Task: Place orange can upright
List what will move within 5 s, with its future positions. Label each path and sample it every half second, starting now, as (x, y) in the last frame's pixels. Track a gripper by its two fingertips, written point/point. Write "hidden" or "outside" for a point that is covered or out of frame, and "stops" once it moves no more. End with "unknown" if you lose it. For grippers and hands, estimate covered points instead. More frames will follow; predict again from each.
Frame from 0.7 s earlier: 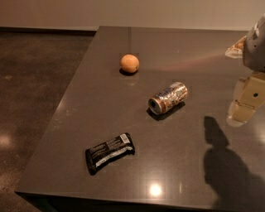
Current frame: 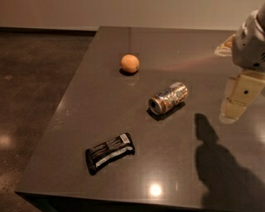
orange soda can: (168, 98) (168, 98) (168, 98) (168, 98) (168, 98) (168, 98) (168, 98) (168, 98) (169, 97) (172, 91) (171, 86)
robot gripper: (216, 52)/(225, 121) (192, 54)/(210, 118) (169, 55)/(195, 114) (155, 64)/(190, 117) (147, 73)/(189, 120) (143, 82)/(186, 122) (145, 89)/(176, 120) (147, 94)/(169, 117) (148, 96)/(165, 114) (150, 85)/(166, 106) (150, 75)/(163, 97)

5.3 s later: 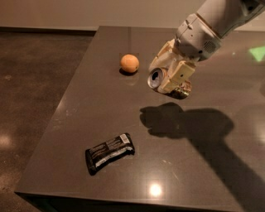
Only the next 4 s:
orange soda can: (170, 84) (168, 84) (165, 84) (163, 84) (162, 86) (160, 87) (158, 88) (156, 89) (155, 91)
robot gripper: (150, 70)/(160, 91) (151, 67)/(158, 87) (153, 64)/(157, 84) (154, 62)/(156, 81) (155, 63)/(156, 82) (156, 64)/(156, 82) (155, 65)/(155, 82) (155, 65)/(155, 84) (154, 65)/(155, 87)

